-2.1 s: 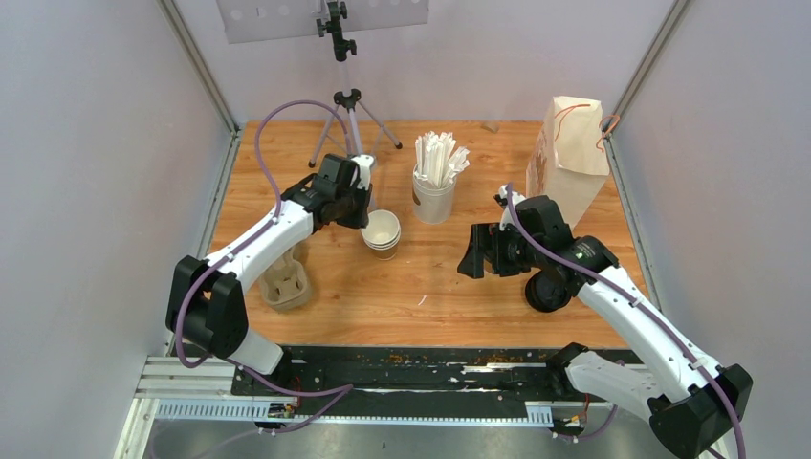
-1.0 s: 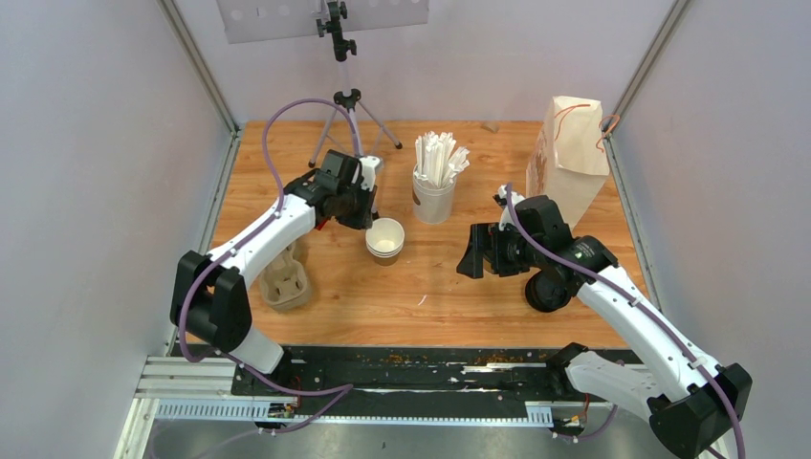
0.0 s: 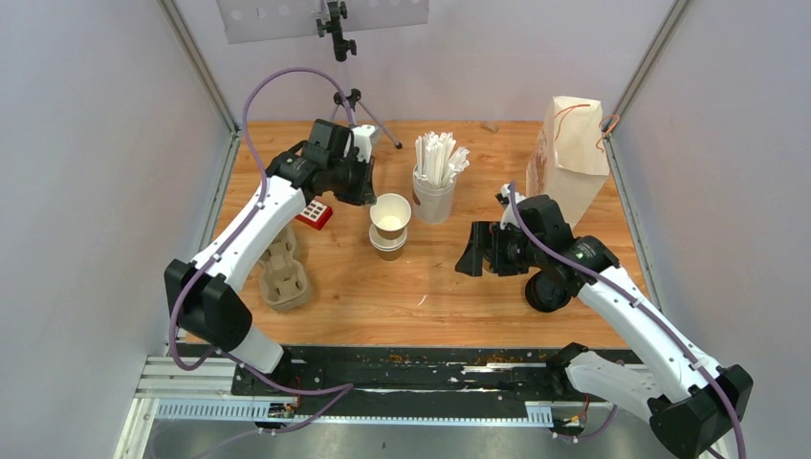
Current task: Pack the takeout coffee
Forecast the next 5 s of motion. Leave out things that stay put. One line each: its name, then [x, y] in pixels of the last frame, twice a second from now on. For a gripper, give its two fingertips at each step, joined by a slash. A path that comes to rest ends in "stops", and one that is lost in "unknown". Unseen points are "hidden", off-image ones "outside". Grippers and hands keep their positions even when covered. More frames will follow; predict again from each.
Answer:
paper coffee cup: [390, 216] [379, 248] [388, 305] [392, 306] stops
robot's left gripper: [374, 200]/[374, 200] [363, 233]/[363, 233] [372, 291]/[372, 291] [381, 290]/[381, 290] [373, 283]/[390, 289] [358, 264]/[384, 284] [354, 275]/[378, 297] [353, 273]/[377, 295] [353, 273]/[377, 295] [352, 272]/[376, 295] [343, 266]/[370, 287]
robot's right gripper: [457, 267]/[488, 265] [473, 255]/[508, 266] [504, 255]/[540, 273] [530, 260]/[548, 271] [541, 256]/[555, 268] [540, 263]/[549, 274] [540, 266]/[545, 273] [540, 267]/[544, 272] [541, 270]/[544, 274] [545, 270]/[546, 271] [552, 262]/[553, 262]

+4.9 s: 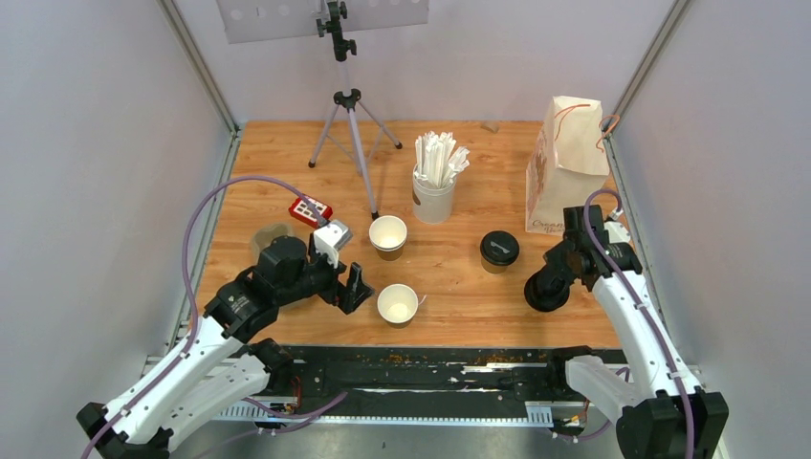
black cup lid: [547, 287] [547, 279] [523, 276] [461, 280] [466, 293] [481, 305] [487, 305] [489, 307] [483, 303] [468, 289] [435, 274]
robot's left gripper: [347, 268]/[373, 290] [340, 264]/[367, 285] [345, 264]/[370, 288] [371, 251]/[387, 283] [379, 246]/[395, 282] [363, 239]/[386, 270] [319, 239]/[351, 264] [313, 247]/[344, 273] [313, 248]/[344, 273] [316, 246]/[348, 271] [320, 232]/[352, 257]
robot's right gripper: [551, 263]/[551, 264] [553, 258]/[554, 259] [521, 259]/[522, 259] [456, 267]/[457, 267] [424, 261]/[425, 262] [433, 263]/[446, 264] [462, 297]/[476, 296] [464, 302]/[474, 301] [470, 304]/[471, 304] [454, 282]/[456, 282] [427, 268]/[427, 268]

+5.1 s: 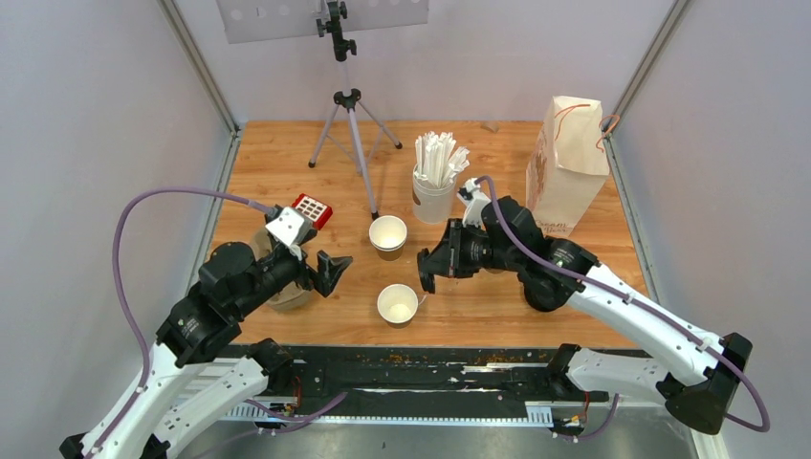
black cup lid: [426, 271] [396, 262] [385, 261] [382, 262] [383, 267] [384, 270] [385, 271] [384, 270] [381, 265] [377, 261] [384, 275]
robot's left gripper: [320, 231]/[352, 256] [324, 230]/[354, 258] [362, 242]/[379, 283] [374, 243]/[385, 288] [375, 244]/[386, 287] [380, 251]/[387, 292] [380, 252]/[387, 296] [377, 251]/[387, 295] [379, 256]/[386, 293] [364, 254]/[379, 284] [362, 273]/[383, 294]
robot's right gripper: [420, 266]/[421, 266] [393, 258]/[393, 258] [386, 254]/[386, 254] [383, 255]/[383, 255] [383, 259]/[384, 259] [387, 263]/[387, 263] [388, 263]/[388, 263] [387, 265]/[387, 265] [387, 265]/[388, 265] [409, 257]/[429, 262] [448, 265]/[480, 267]

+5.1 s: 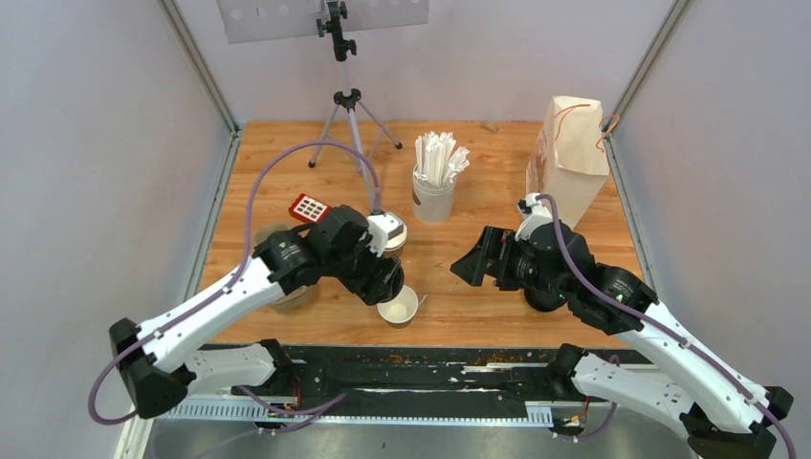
black cup lid: [387, 282] [396, 288] [395, 300] [397, 299] [399, 299] [400, 297] [400, 297] [400, 297] [400, 298] stops
robot's left gripper: [367, 274]/[389, 295] [381, 281]/[402, 304] [379, 291]/[399, 314] [384, 289]/[406, 314] [381, 293]/[401, 316] [376, 290]/[396, 313] [344, 252]/[379, 264] [354, 283]/[379, 284] [364, 290]/[386, 289] [366, 296]/[386, 295] [368, 297]/[383, 297]
robot's right gripper: [452, 267]/[485, 269] [458, 271]/[493, 272] [463, 271]/[498, 272] [462, 271]/[497, 272] [458, 271]/[493, 272] [454, 276]/[487, 276] [422, 282]/[448, 275] [411, 284]/[433, 277] [405, 293]/[428, 284] [401, 307]/[424, 294] [400, 306]/[423, 294]

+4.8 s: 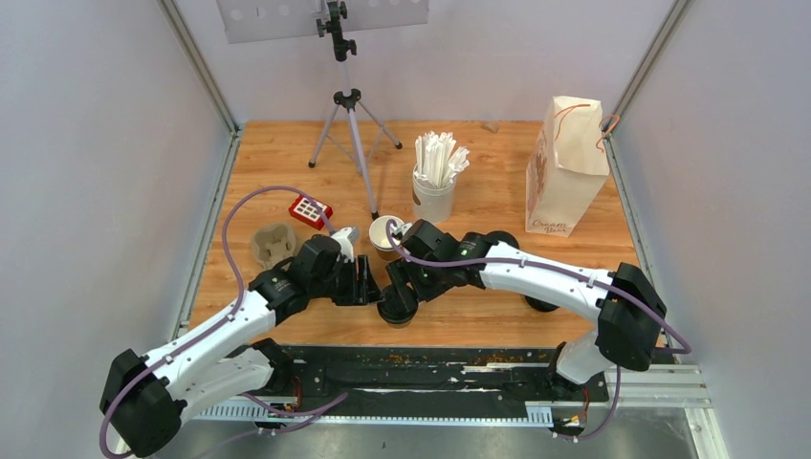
robot's right gripper: [400, 307]/[424, 294] [402, 297]/[416, 290] [402, 294]/[411, 290] [410, 300]/[415, 298] [411, 300]/[415, 299] [407, 297]/[413, 295] [405, 309]/[425, 304] [403, 314]/[419, 310] [402, 313]/[417, 311] [404, 313]/[415, 312] [409, 307]/[424, 305]

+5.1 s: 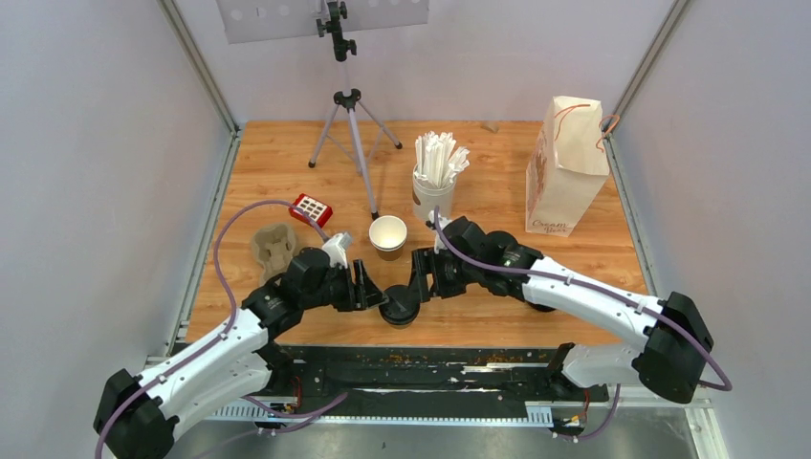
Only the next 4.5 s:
paper coffee cup: [398, 306] [398, 306] [398, 306] [400, 306] [400, 306] [407, 299] [443, 260] [453, 242] [461, 228] [461, 228]
black cup lid: [398, 303] [398, 303] [398, 303] [400, 303] [400, 303] [407, 296] [443, 257] [453, 237] [461, 222] [461, 222]
robot's left gripper: [372, 298]/[387, 297] [314, 236]/[347, 239] [255, 243]/[293, 242] [254, 247]/[294, 246] [254, 248]/[294, 247] [254, 250]/[294, 250] [263, 257]/[302, 258] [276, 264]/[315, 265] [288, 265]/[326, 267] [295, 262]/[332, 266]
robot's right gripper: [405, 298]/[428, 294] [387, 298]/[422, 282] [377, 308]/[411, 285] [381, 309]/[412, 288] [383, 311]/[413, 290] [390, 304]/[418, 286] [434, 249]/[464, 240] [445, 223]/[474, 217] [441, 214]/[478, 207] [468, 155]/[511, 149]

